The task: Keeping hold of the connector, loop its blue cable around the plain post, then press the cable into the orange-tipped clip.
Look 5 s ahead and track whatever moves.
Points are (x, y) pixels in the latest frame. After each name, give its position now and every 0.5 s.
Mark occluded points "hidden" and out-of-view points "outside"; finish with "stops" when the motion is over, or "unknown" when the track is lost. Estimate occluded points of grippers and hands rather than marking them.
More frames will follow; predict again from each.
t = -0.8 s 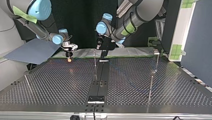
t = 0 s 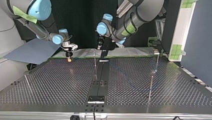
yellow connector: (69, 60) (69, 60) (69, 60) (69, 60) (69, 60) (69, 60) (69, 59) (69, 59) (66, 60) (64, 61) (61, 65)
robot's left gripper: (99, 47) (100, 46) (102, 47) (105, 48) (107, 47) (111, 45) (116, 41) (120, 33) (124, 24) (126, 19) (126, 21)
robot's right gripper: (71, 59) (71, 59) (71, 59) (71, 59) (71, 59) (71, 59) (71, 59) (71, 58) (70, 58) (65, 59) (62, 64)

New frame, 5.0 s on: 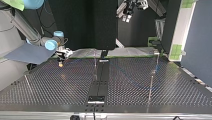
yellow connector: (61, 65) (57, 68) (50, 69) (46, 70) (50, 65) (52, 61) stops
blue cable: (122, 71) (121, 70) (119, 68) (118, 67) (119, 67) stops
robot's right gripper: (62, 64) (58, 67) (52, 68) (48, 70) (52, 64) (54, 60) stops

